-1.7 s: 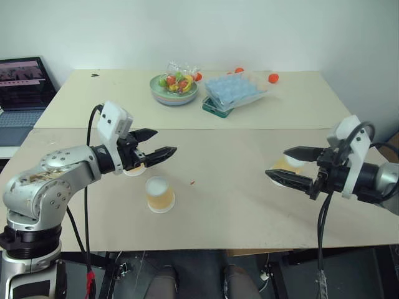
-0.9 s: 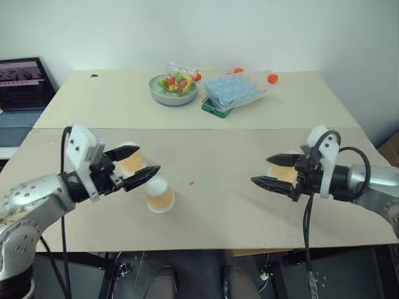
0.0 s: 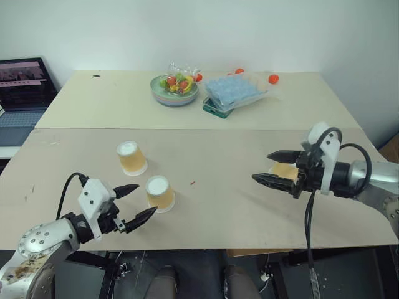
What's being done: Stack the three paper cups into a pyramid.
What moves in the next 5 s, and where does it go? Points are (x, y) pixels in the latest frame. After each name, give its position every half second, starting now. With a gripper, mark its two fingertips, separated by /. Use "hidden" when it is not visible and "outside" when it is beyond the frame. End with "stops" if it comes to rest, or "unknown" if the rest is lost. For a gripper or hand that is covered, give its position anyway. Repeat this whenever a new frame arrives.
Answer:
yellow paper cup: (160, 194) (162, 189) (165, 184) (168, 166) (186, 173) (205, 180) (220, 186) stops
left gripper: (140, 185)/(158, 207) (147, 176)/(165, 195) (155, 166)/(172, 183) (162, 146)/(180, 160) (184, 153)/(199, 168) (206, 160)/(218, 177) (225, 162)/(236, 181) (217, 122)/(235, 141) (167, 79)/(194, 91) (109, 96)/(141, 104) (114, 118)/(143, 123)
right gripper: (267, 156)/(252, 176) (269, 156)/(254, 176) (271, 155)/(255, 175) (274, 154)/(258, 175) (272, 154)/(255, 175) (271, 154)/(251, 174) (270, 153)/(249, 173) (268, 152)/(247, 172) (260, 154)/(242, 175) (250, 157)/(235, 178) (251, 156)/(237, 178)

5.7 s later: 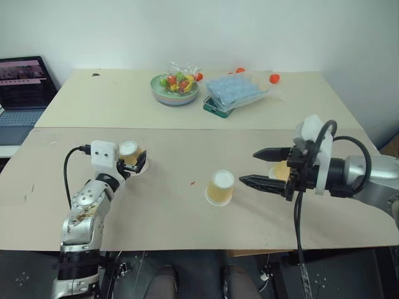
yellow paper cup: (132, 158) (142, 145) (159, 127) (177, 174) (188, 181) (187, 185) (190, 186) stops
left gripper: (120, 148)/(147, 150) (133, 130)/(156, 134) (156, 107)/(175, 117) (183, 153)/(194, 171) (196, 160)/(205, 179) (195, 165)/(204, 183) (197, 166)/(207, 184) (199, 164)/(211, 186) (193, 157)/(203, 182) (182, 147)/(189, 176) (171, 161)/(177, 192)
right gripper: (252, 155)/(239, 178) (254, 154)/(239, 177) (254, 153)/(238, 176) (257, 158)/(240, 179) (262, 153)/(243, 174) (264, 152)/(245, 173) (265, 151)/(246, 172) (266, 150)/(247, 171) (274, 151)/(255, 172) (286, 153)/(267, 174) (325, 164)/(304, 179)

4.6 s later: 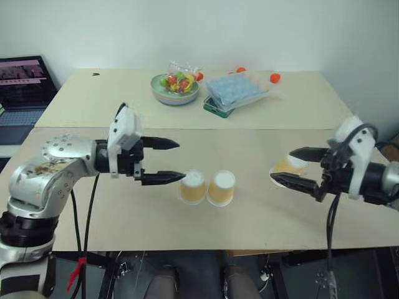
yellow paper cup: (287, 169) (287, 169) (287, 169) (286, 168) (284, 166) (286, 169) (287, 169) (289, 168) (271, 139) (236, 134) (219, 150)
left gripper: (180, 145)/(186, 175) (173, 159)/(179, 190) (177, 152)/(186, 182) (177, 153)/(185, 184) (177, 153)/(186, 184) (179, 154)/(188, 183) (179, 153)/(189, 183) (176, 154)/(185, 185) (161, 165)/(167, 197) (171, 174)/(177, 206) (175, 172)/(180, 203)
right gripper: (289, 153)/(269, 174) (324, 165)/(303, 179) (316, 164)/(295, 173) (300, 151)/(280, 162) (299, 147)/(279, 159) (300, 146)/(280, 157) (298, 151)/(279, 161) (299, 152)/(282, 161) (278, 115)/(262, 135) (242, 108)/(225, 130) (222, 126)/(206, 145)

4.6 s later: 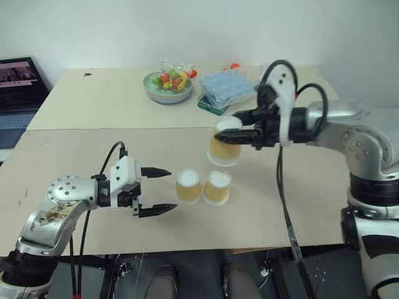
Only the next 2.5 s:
yellow paper cup: (226, 141) (217, 152) (208, 163) (205, 166) stops
left gripper: (172, 173)/(178, 205) (175, 171)/(181, 203) (178, 170)/(184, 201) stops
right gripper: (230, 116)/(214, 136) (220, 128)/(204, 147) (211, 140)/(195, 158) (206, 144)/(189, 162) (216, 117)/(196, 135) (259, 111)/(240, 130)

